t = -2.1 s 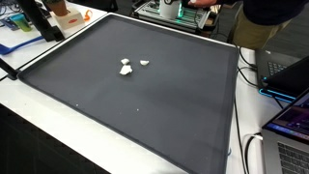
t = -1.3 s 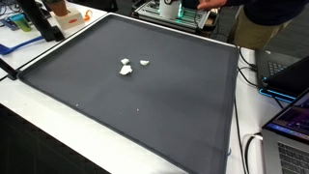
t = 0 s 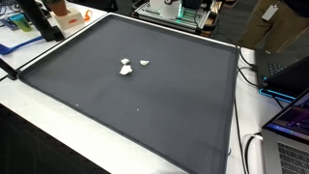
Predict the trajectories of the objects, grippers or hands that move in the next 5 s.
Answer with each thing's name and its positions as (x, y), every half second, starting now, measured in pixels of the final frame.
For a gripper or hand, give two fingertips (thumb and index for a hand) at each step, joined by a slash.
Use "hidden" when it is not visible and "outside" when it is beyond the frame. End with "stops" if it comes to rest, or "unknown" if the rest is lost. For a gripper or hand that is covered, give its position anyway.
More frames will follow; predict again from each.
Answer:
white plastic scraper: (156, 2) (153, 2) (133, 9) (131, 18) (129, 27) (127, 37) (126, 47) (126, 56) (128, 58) (128, 61) (128, 62)
gripper: outside outside (132, 2)/(133, 2) (131, 5)/(132, 5) (129, 26)/(130, 26) (127, 42)/(128, 42) (126, 45)/(127, 45) (126, 54)/(127, 54) (129, 56)/(130, 56) (127, 57)/(128, 58) (129, 59)/(130, 60)

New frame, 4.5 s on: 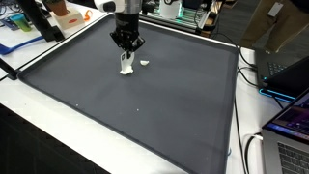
white plastic scraper: (127, 61) (128, 62) (128, 64) (128, 65) (128, 62) (128, 59) (127, 56) (127, 53) (126, 53) (132, 44) (143, 28)
large white chunk: (127, 71) (126, 71) (126, 71) (126, 71) (126, 67) (126, 62) (125, 58) (125, 57) hidden hidden (125, 57)
small white chunk: (125, 61) (125, 61) (125, 61) (125, 61) (128, 61) (130, 60) (133, 59) stops
gripper: (128, 57)/(128, 58) (129, 60)/(130, 60) (128, 61)/(129, 61) (128, 62)/(129, 63) (125, 69)/(126, 69) (123, 63)/(124, 63) (127, 56)/(128, 56) (125, 55)/(126, 55) (123, 57)/(124, 57) (132, 42)/(133, 43) (138, 31)/(139, 31)

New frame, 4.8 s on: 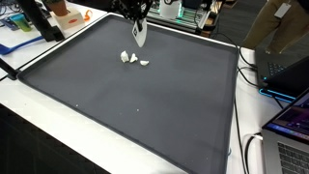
white plastic scraper: (140, 32) (148, 23) (156, 14) (167, 3) hidden (260, 20) hidden hidden hidden hidden hidden
human hand: outside outside outside (183, 0)/(187, 4) outside (266, 19)/(267, 23) outside outside outside outside outside
gripper: (139, 30)/(140, 30) (144, 26)/(145, 26) (146, 22)/(147, 22) outside outside outside (131, 1)/(151, 3) (129, 20)/(150, 25) (126, 31)/(144, 36) (118, 32)/(133, 37) (124, 39)/(140, 44)

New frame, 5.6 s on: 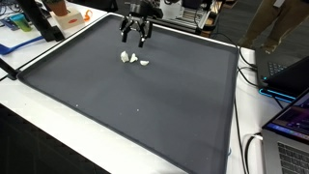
gripper: (125, 43)/(141, 48) (135, 48)/(152, 51) (135, 49)/(152, 52) (127, 50)/(145, 55) (124, 49)/(142, 55) (124, 49)/(141, 55) (122, 49)/(139, 55) (116, 50)/(134, 57) (118, 50)/(136, 57) (119, 46)/(138, 54) (118, 46)/(137, 55)

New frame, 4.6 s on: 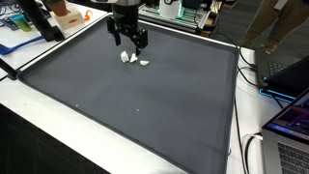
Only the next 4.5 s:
gripper: (119, 45)/(138, 54) (118, 45)/(136, 55) (111, 43)/(129, 53) (111, 44)/(129, 53) (111, 50)/(127, 59) (110, 54)/(125, 64) (111, 56)/(126, 67) (111, 58)/(126, 69) (111, 58)/(125, 69) (105, 51)/(120, 62)

